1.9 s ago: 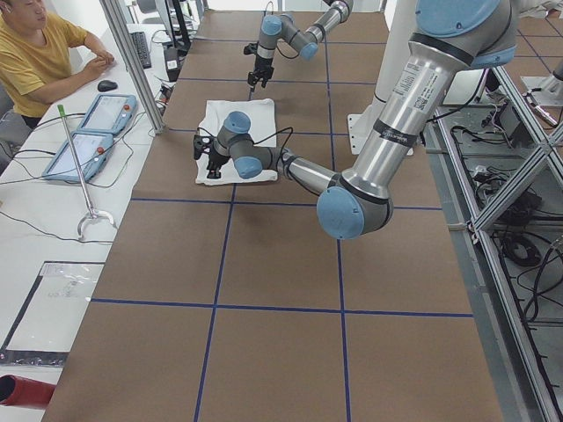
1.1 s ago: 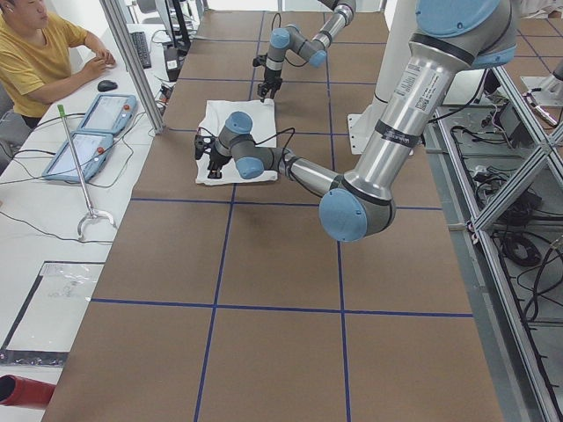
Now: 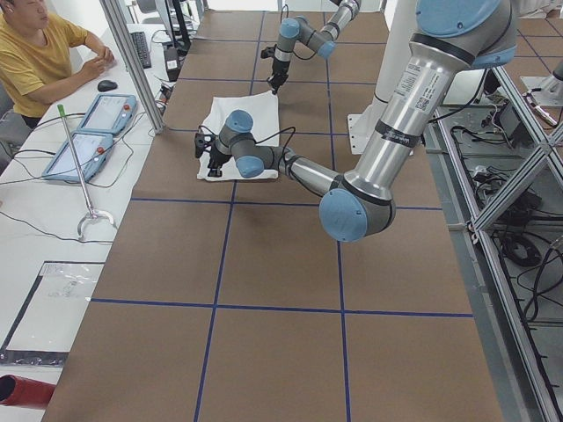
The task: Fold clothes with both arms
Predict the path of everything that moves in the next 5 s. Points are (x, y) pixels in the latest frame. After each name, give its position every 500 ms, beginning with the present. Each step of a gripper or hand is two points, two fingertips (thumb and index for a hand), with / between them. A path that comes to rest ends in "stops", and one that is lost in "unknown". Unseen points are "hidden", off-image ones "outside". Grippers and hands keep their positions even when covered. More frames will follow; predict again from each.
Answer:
white cloth: (241, 138) (267, 128) (285, 121) (287, 121) (287, 121) (284, 123) (281, 124) (269, 130) (261, 132) (256, 133) (254, 133)
human hand on the left: (101, 59)/(107, 63) (101, 59)/(107, 63) (101, 60)/(108, 64) (101, 60)/(108, 64) (100, 58)/(106, 62) (73, 41)/(78, 41) (45, 22)/(48, 19) (31, 20)/(33, 14) (26, 21)/(28, 15) (25, 21)/(27, 16) (39, 24)/(40, 18)
robot's left gripper: (210, 176)/(210, 168) (225, 164)/(225, 156) (255, 154)/(253, 144) (281, 161)/(277, 148) (287, 167)/(283, 156) (279, 163)/(279, 162) (259, 163)/(259, 162) (223, 157)/(222, 156) (203, 149)/(203, 148) (198, 146)/(198, 143) (199, 143)/(198, 134)
robot's right gripper: (275, 95)/(275, 95) (317, 88)/(317, 88) (341, 89)/(343, 87) (328, 87)/(338, 79) (309, 83)/(322, 76) (307, 82)/(320, 76) (307, 83)/(320, 76) (305, 83)/(318, 77) (304, 85)/(317, 79) (304, 89)/(317, 83) (301, 105)/(313, 98)

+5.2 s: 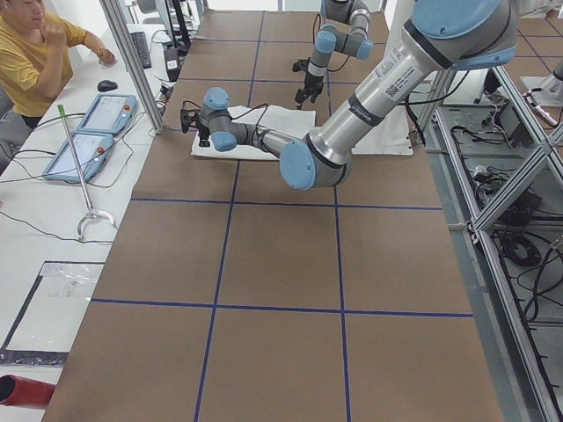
human hand on the left: (45, 25)/(45, 19) (76, 44)/(80, 43) (105, 61)/(112, 65) (107, 62)/(115, 66) (104, 62)/(112, 66) stops
robot's right gripper: (300, 109)/(312, 104) (295, 121)/(310, 117) (294, 124)/(309, 120) (296, 124)/(311, 120) (298, 124)/(314, 121) (297, 123)/(313, 120) (295, 122)/(311, 119) (295, 122)/(311, 119) (299, 123)/(307, 122) (302, 122)/(307, 121) (306, 120)/(306, 120)

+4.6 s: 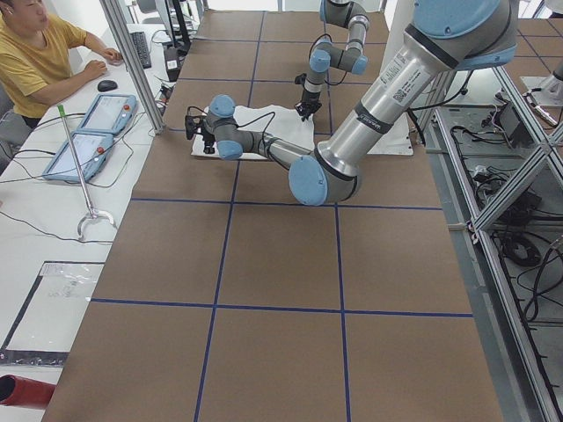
white cloth: (254, 133) (255, 132) (257, 132) (260, 131) (263, 131) (265, 130) (265, 130) (265, 130) (266, 130) (273, 129) (271, 129)
robot's left gripper: (206, 151)/(205, 141) (206, 152)/(206, 142) (211, 151)/(210, 140) (246, 144)/(242, 132) (290, 148)/(283, 136) (313, 155)/(305, 144) (321, 156)/(313, 145) (324, 158)/(317, 149) (321, 154)/(321, 153) (330, 136)/(329, 136) (323, 116)/(323, 116)
robot's right gripper: (303, 122)/(307, 121) (306, 119)/(306, 119) (307, 119)/(307, 119) (312, 115)/(313, 115) (315, 113)/(316, 113) (316, 112)/(316, 112) (316, 112)/(317, 112) (316, 112)/(317, 112) (316, 111)/(317, 111) (321, 107)/(321, 107) (323, 88)/(324, 88)

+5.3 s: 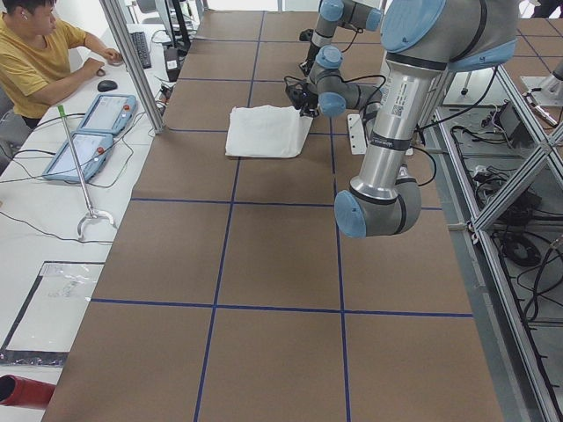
white cloth: (268, 129) (262, 129) (256, 129) (253, 130) stops
robot's left gripper: (301, 115)/(301, 115) (263, 122)/(263, 122) (234, 137)/(234, 136) (221, 143)/(221, 142) (206, 148)/(203, 137) (202, 155)/(201, 144) (207, 162)/(206, 151) (209, 166)/(207, 155) stops
robot's right gripper: (308, 85)/(308, 85) (268, 90)/(269, 90) (235, 100)/(236, 100) (226, 106)/(227, 105) (212, 91)/(222, 86) (220, 83)/(233, 76) (239, 97)/(252, 92) (255, 115)/(264, 108) (265, 124)/(277, 118) (262, 122)/(274, 119) (257, 121)/(269, 118)

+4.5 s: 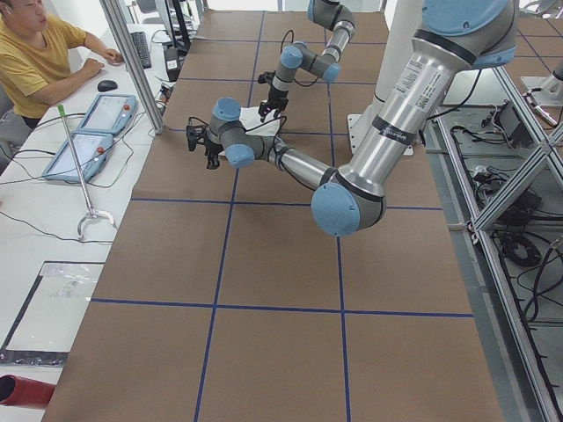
white cloth: (249, 131) (249, 131) (249, 131) (248, 130) (247, 128) (244, 128) (241, 127) stops
robot's left gripper: (209, 168)/(208, 156) (209, 168)/(208, 156) (210, 168)/(208, 156) (210, 169)/(208, 157) (210, 170)/(208, 157) (210, 170)/(208, 157) (210, 170)/(208, 158) (210, 171)/(209, 159) (209, 166)/(209, 154) (210, 159)/(209, 146) (211, 157)/(210, 144)
robot's right gripper: (262, 122)/(274, 119) (257, 121)/(269, 118) (258, 121)/(266, 118) (257, 116)/(257, 116) (242, 104)/(242, 104) (228, 105)/(229, 105) (217, 101)/(224, 98) (214, 100)/(223, 96) (216, 102)/(227, 98) (228, 103)/(238, 99) (239, 109)/(248, 105)

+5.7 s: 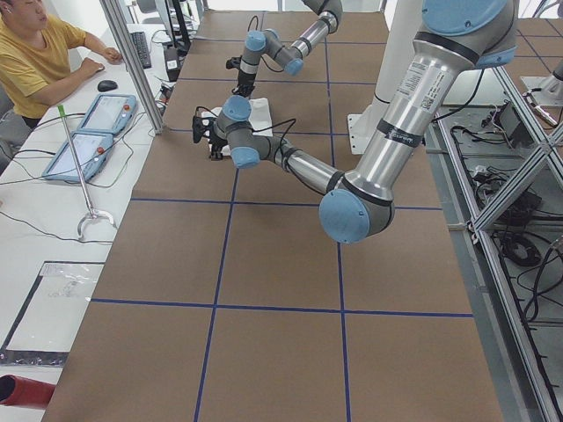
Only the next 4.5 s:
human hand on the left: (96, 61)/(105, 67) (96, 61)/(104, 67) (96, 62)/(104, 67) (97, 62)/(105, 67) (99, 62)/(107, 67) (103, 62)/(112, 68) (107, 63)/(116, 68) (109, 62)/(119, 67) (109, 61)/(118, 65) (105, 60)/(114, 68)
robot's left gripper: (212, 157)/(211, 144) (212, 157)/(211, 144) (212, 157)/(211, 144) (211, 157)/(211, 144) (212, 161)/(214, 148) (205, 185)/(211, 174) (192, 226)/(203, 213) (200, 248)/(216, 226) (200, 268)/(219, 243) (203, 270)/(220, 245)
robot's right gripper: (241, 106)/(241, 106) (227, 95)/(227, 95) (214, 97)/(214, 96) (206, 96)/(215, 93) (206, 79)/(217, 72) (229, 60)/(235, 52) (249, 41)/(252, 35) (269, 38)/(269, 32) (273, 29)/(272, 23) (276, 17)/(274, 10)

